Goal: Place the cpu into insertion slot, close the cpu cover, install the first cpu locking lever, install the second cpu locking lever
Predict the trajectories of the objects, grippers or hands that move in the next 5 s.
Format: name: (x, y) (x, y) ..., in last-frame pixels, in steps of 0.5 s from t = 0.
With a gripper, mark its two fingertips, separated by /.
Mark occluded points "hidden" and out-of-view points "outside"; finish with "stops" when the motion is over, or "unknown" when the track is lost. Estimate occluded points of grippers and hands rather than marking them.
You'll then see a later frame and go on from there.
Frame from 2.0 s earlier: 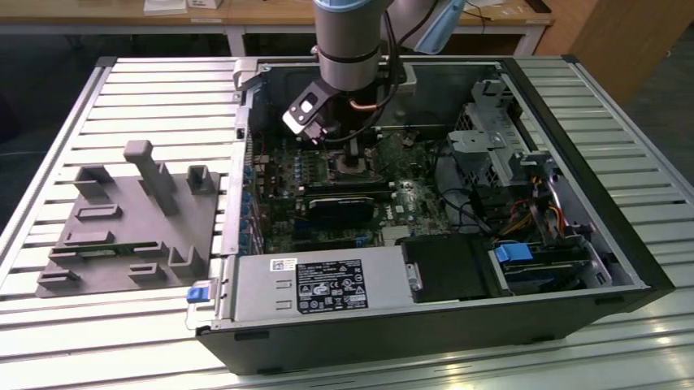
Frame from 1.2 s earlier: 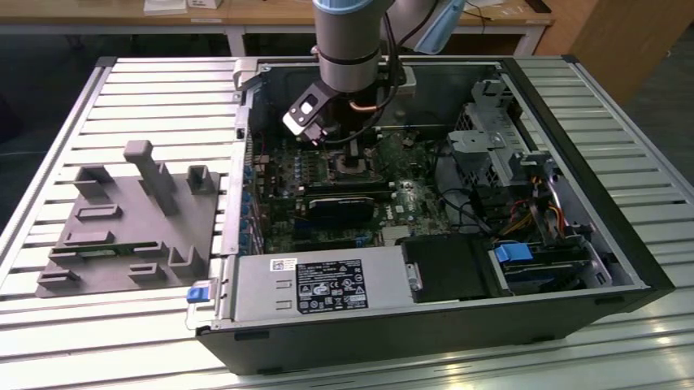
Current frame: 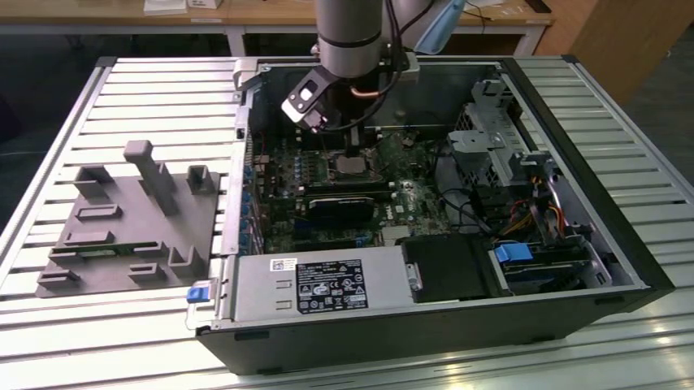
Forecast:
gripper: (352, 160)/(352, 159) (353, 153)/(353, 153) (354, 148)/(354, 148) (354, 147)/(354, 147) (354, 147)/(354, 147) (354, 146)/(354, 146) (354, 144)/(354, 144) (354, 142)/(354, 141) (354, 141)/(354, 141) (356, 141)/(356, 141) (361, 141)/(361, 141)

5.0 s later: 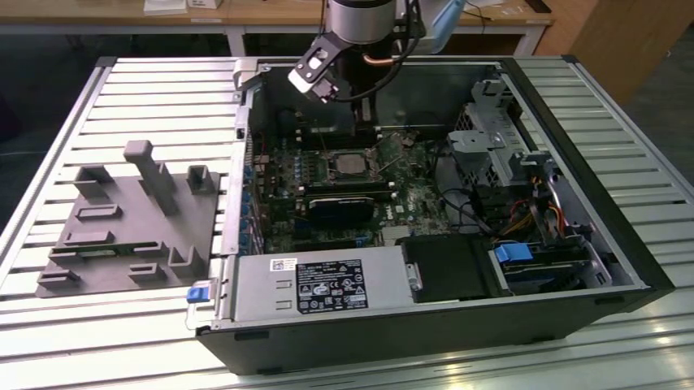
gripper: (361, 141)/(361, 141) (369, 141)/(369, 141) (378, 140)/(378, 140) (387, 140)/(387, 140) (395, 140)/(395, 139) (404, 140)/(404, 139) (409, 140)/(409, 140) (410, 141)/(410, 141) (410, 144)/(410, 143) stops

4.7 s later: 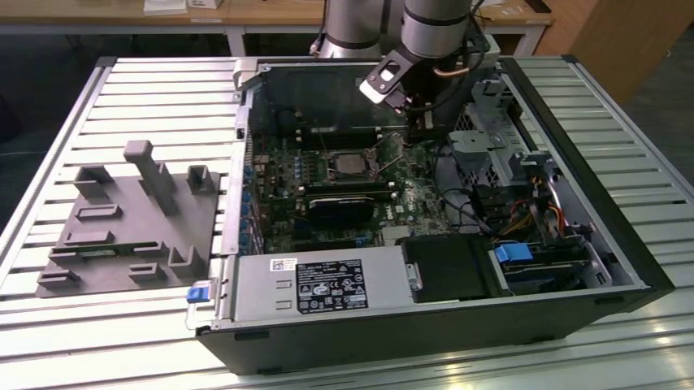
metal cpu cover: (388, 160) (387, 159) (385, 158) (383, 157) (381, 156) (375, 155) (370, 154) (355, 158) (351, 163) stops
gripper: (410, 147)/(410, 146) (410, 147)/(410, 147) (406, 147)/(406, 147) (400, 148)/(400, 148) (399, 148)/(399, 148) (396, 148)/(396, 148) (387, 149)/(387, 149) (379, 149)/(379, 149) (377, 150)/(377, 149) (370, 151)/(370, 150) (365, 153)/(365, 153)

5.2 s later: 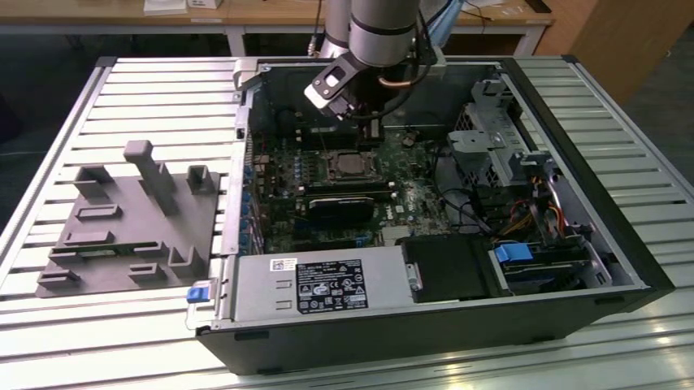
gripper: (363, 154)/(363, 154) (360, 158)/(360, 157) (357, 160)/(357, 160) (353, 161)/(353, 161) stops

